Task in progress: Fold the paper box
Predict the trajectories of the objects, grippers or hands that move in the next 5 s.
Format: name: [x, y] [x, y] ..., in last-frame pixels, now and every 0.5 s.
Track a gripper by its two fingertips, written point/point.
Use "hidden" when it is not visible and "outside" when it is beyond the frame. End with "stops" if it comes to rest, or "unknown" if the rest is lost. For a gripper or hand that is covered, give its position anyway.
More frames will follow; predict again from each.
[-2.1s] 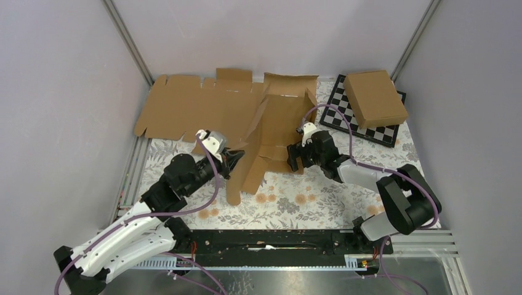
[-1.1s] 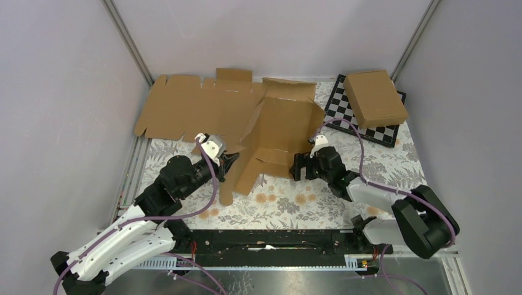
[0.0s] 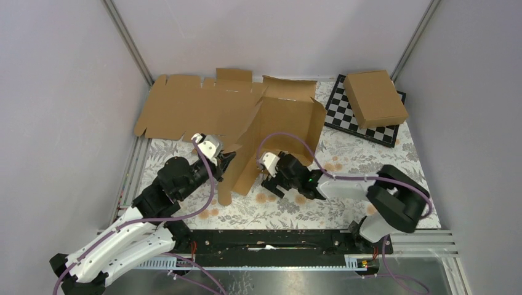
partly folded brown cardboard box: [273, 135] [273, 135] [273, 133] [275, 131] [275, 130] [274, 129] [273, 127] [270, 123] stops
robot's left gripper: [236, 153]/[236, 153] [235, 154]/[235, 154] [234, 156]/[234, 156] [233, 157]/[233, 157] [234, 157]/[234, 157] [233, 157]/[233, 157] [245, 156]/[245, 156] stops
robot's right gripper: [273, 186]/[284, 167] [263, 172]/[267, 163] [268, 165]/[268, 165] [272, 161]/[272, 161] [270, 155]/[270, 155] [268, 150]/[268, 150] [265, 150]/[265, 150] [261, 158]/[268, 147] [287, 141]/[305, 130] [302, 117]/[318, 114] [298, 118]/[303, 117]

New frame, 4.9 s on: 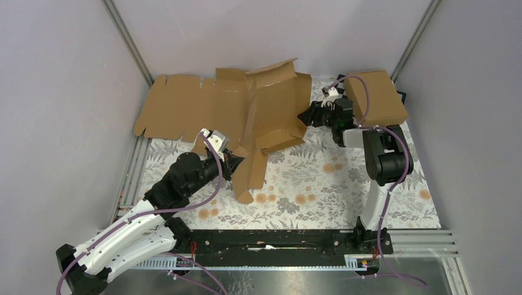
partly folded brown cardboard box: [271, 121] [267, 124] [267, 124] [266, 125] [265, 124] [264, 126] [263, 134] [265, 138] [272, 140] stops
robot's left gripper: [244, 155]/[244, 155] [243, 156]/[243, 156] [242, 157]/[243, 157] [243, 157]/[243, 157] [245, 158]/[246, 159] [244, 158]/[244, 158] [240, 160]/[240, 160] [240, 163]/[240, 163] [243, 166]/[243, 166] stops
robot's right gripper: [298, 116]/[305, 115] [292, 126]/[299, 123] [288, 137]/[302, 128] [285, 144]/[297, 133] [288, 133]/[295, 128] [293, 125]/[293, 125] [289, 149]/[289, 149] [298, 155]/[298, 155] [294, 152]/[311, 151] [295, 148]/[316, 147] [307, 150]/[308, 150]

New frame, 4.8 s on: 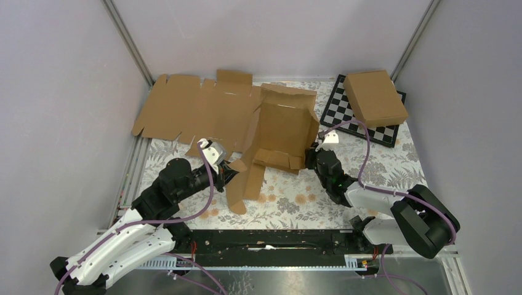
robot's left gripper: [243, 167]/[243, 167] [243, 167]/[243, 168] [246, 166]/[246, 166] [247, 167]/[247, 167] [247, 168]/[247, 168] [247, 168]/[247, 168] [247, 168]/[247, 168] [247, 168]/[247, 168] [249, 165]/[249, 166] [250, 164]/[250, 164] [253, 159]/[253, 159]
robot's right gripper: [306, 150]/[307, 150] [307, 152]/[308, 152] [297, 155]/[316, 155] [293, 165]/[314, 161] [291, 174]/[309, 169] [289, 171]/[308, 165] [302, 165]/[322, 163] [292, 159]/[310, 155] [296, 148]/[313, 145] [300, 143]/[308, 143] [298, 146]/[301, 146]

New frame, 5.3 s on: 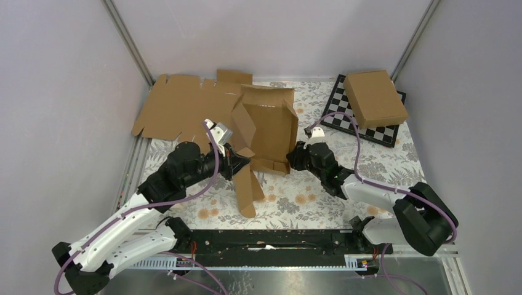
robot's left gripper: [251, 159]/[251, 159] [243, 164]/[243, 164] [240, 166]/[240, 166] [238, 166]/[238, 167] [238, 168]/[239, 168] [242, 169]/[242, 169] stops
robot's right gripper: [287, 155]/[291, 154] [291, 159]/[298, 158] [288, 165]/[307, 160] [288, 173]/[307, 167] [281, 177]/[298, 168] [279, 177]/[295, 168] [278, 180]/[293, 171] [283, 175]/[300, 167] [285, 166]/[304, 159] [285, 158]/[302, 153] [284, 155]/[299, 152]

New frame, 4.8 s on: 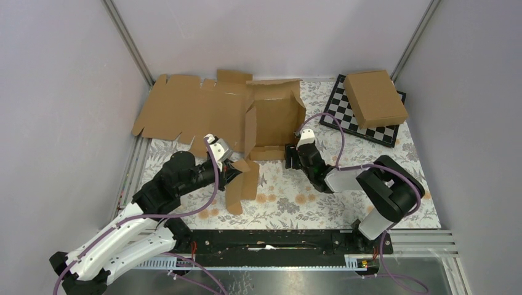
partly folded brown cardboard box: [265, 133] [265, 129] [265, 126] [264, 124] [263, 123] [264, 123] [263, 123] [263, 122] [261, 124] [264, 124] [265, 126]
robot's right gripper: [285, 155]/[300, 152] [281, 150]/[301, 147] [278, 139]/[296, 134] [274, 133]/[291, 129] [271, 134]/[289, 131] [273, 137]/[285, 135] [268, 140]/[274, 140] [267, 137]/[267, 137] [265, 140]/[265, 140] [267, 129]/[267, 129] [271, 134]/[271, 134]

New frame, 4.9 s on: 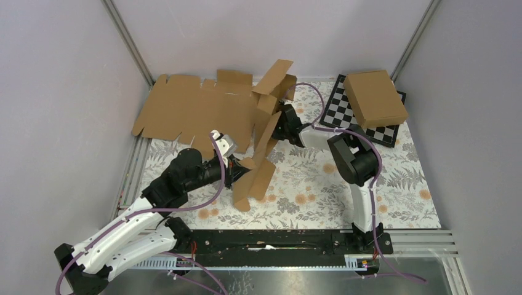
partly folded brown cardboard box: [265, 126] [264, 126] [262, 125] [259, 125] [259, 124] [259, 119] [262, 130] [258, 154] [256, 161] stops
robot's left gripper: [252, 166]/[252, 167] [249, 165]/[249, 165] [245, 162]/[245, 162] [238, 159]/[238, 159] [239, 159]/[239, 159] [238, 144]/[239, 144] [231, 114]/[231, 114] [233, 116]/[257, 120] [194, 129]/[221, 125] [222, 180]/[242, 166] [238, 190]/[253, 172]
robot's right gripper: [270, 133]/[270, 133] [279, 129]/[292, 128] [298, 122]/[318, 123] [302, 107]/[322, 107] [284, 94]/[296, 91] [288, 90]/[288, 90] [302, 120]/[302, 120] [297, 141]/[312, 154] [300, 148]/[321, 150] [291, 151]/[312, 151] [294, 157]/[314, 157]

